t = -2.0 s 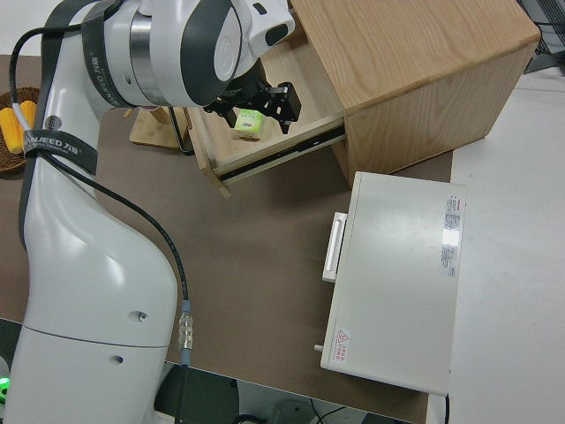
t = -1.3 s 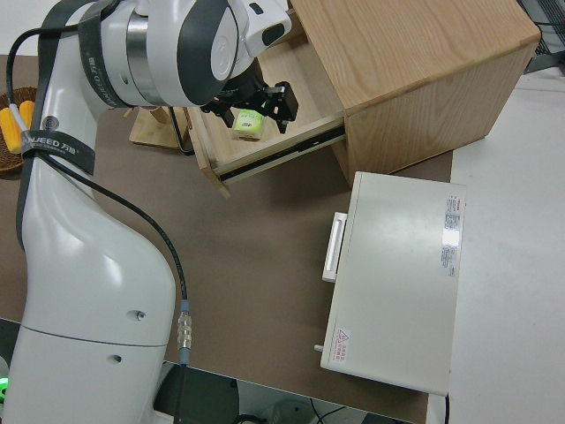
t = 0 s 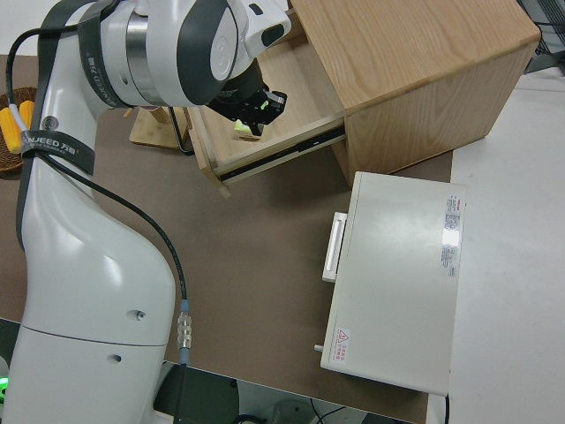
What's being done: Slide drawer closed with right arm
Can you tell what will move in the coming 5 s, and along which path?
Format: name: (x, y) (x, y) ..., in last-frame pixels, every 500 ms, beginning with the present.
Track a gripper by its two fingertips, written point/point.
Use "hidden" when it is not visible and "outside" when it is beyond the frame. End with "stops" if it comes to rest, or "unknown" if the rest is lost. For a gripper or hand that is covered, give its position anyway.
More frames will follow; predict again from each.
wooden drawer with black handle: (254, 102) (254, 102) (254, 102) (254, 102) (254, 102) (254, 102) (254, 102) (263, 99) (287, 89) (311, 80) (335, 71)
small green carton: (251, 119) (251, 119) (251, 119) (251, 119) (251, 119) (251, 119) (251, 119) (259, 116) (285, 105) (302, 98) hidden
black robot gripper: (254, 134)/(260, 135) (220, 133)/(225, 134) (186, 131)/(190, 132) (149, 133)/(154, 132) (111, 137)/(117, 133) (132, 137)/(138, 133) (154, 136)/(158, 133) (177, 134)/(182, 131) (205, 128)/(210, 125) (234, 124)/(238, 120) (263, 121)/(267, 117)

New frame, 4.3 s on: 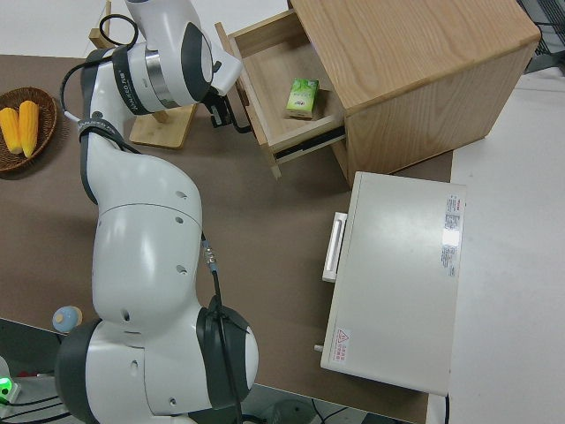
wooden drawer with black handle: (304, 83) (327, 74) (350, 65) (369, 57) stops
black robot gripper: (224, 125)/(229, 121) (253, 122)/(258, 118) (282, 119)/(287, 115) (306, 117)/(310, 113) (308, 117)/(313, 113) (310, 117)/(315, 113) (303, 116)/(307, 112) (287, 118)/(291, 115) (261, 122)/(266, 119) (249, 129)/(254, 128) (258, 138)/(265, 139)

